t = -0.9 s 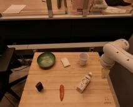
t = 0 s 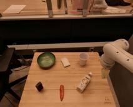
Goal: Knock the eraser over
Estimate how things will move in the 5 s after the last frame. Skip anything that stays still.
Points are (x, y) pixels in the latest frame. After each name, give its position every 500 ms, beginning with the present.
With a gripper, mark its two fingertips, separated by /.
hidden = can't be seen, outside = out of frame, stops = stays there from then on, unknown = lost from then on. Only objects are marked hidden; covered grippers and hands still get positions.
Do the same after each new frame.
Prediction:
robot's right gripper: (103, 77)/(99, 62) (103, 77)/(99, 62) (103, 77)/(99, 62) (96, 78)/(91, 63) (90, 78)/(84, 63) (86, 79)/(79, 64) (80, 79)/(72, 66) (76, 80)/(68, 67) (72, 81)/(63, 69) (70, 83)/(60, 70) (66, 84)/(57, 72)

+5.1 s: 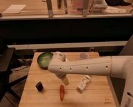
black eraser: (39, 87) (39, 87) (39, 87) (39, 87) (39, 87) (39, 87) (39, 87) (39, 87) (38, 87) (37, 87) (36, 87)
robot's right gripper: (66, 84)/(57, 72) (64, 85)/(56, 74) (61, 83)/(56, 77) (56, 82)/(56, 81) (49, 83)/(49, 82) (47, 83)/(46, 82) (44, 84)/(43, 83) (41, 84)/(40, 84) (40, 84)/(39, 83) (39, 83)/(38, 83) (38, 84)/(37, 83)

